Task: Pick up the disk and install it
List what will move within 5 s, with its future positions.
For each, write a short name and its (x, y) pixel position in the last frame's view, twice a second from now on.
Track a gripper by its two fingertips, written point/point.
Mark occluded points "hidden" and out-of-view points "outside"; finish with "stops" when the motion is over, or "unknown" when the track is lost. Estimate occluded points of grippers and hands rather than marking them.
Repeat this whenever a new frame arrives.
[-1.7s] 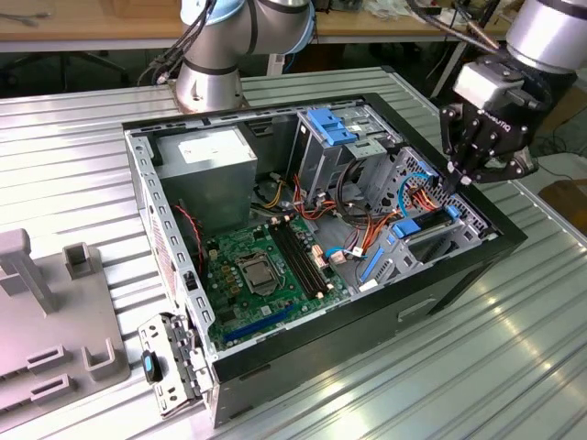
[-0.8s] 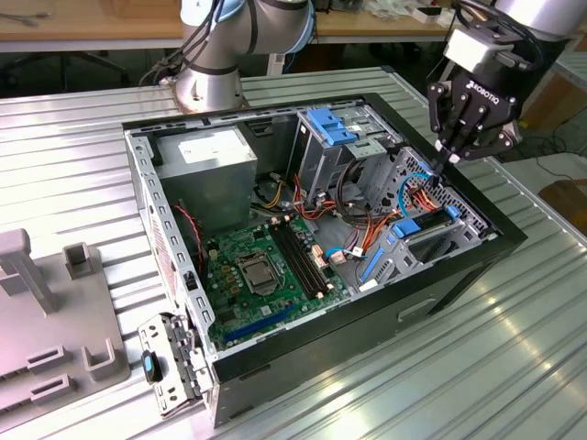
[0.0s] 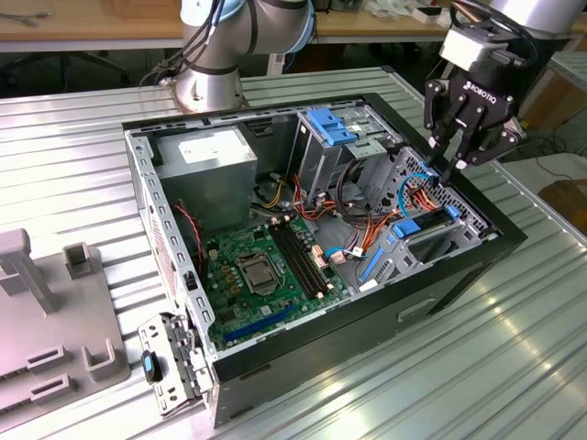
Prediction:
gripper: (436, 163)/(451, 175) (436, 165)/(451, 176) (431, 162)/(446, 173) (427, 164)/(443, 175) (428, 168)/(443, 178) (434, 173)/(451, 182) (435, 174)/(451, 183) (440, 178)/(445, 181) (441, 179)/(445, 181) (445, 184)/(449, 186) (443, 187)/(447, 189)

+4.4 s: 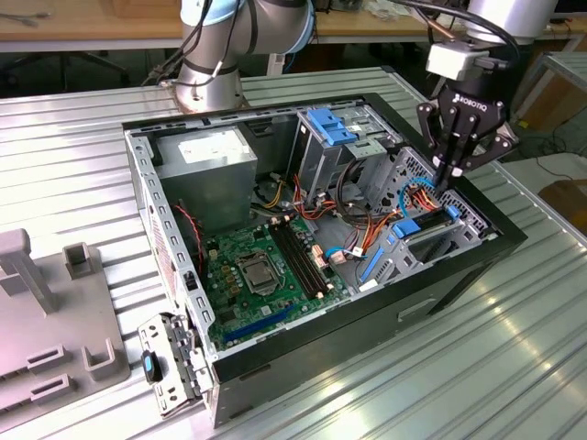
gripper: (444, 183)/(449, 185) (443, 187)/(447, 189) (440, 190)/(444, 192) (436, 192)/(440, 195) (434, 192)/(438, 195) (431, 191)/(435, 194) (435, 198)/(439, 201) (434, 200)/(438, 202) stops

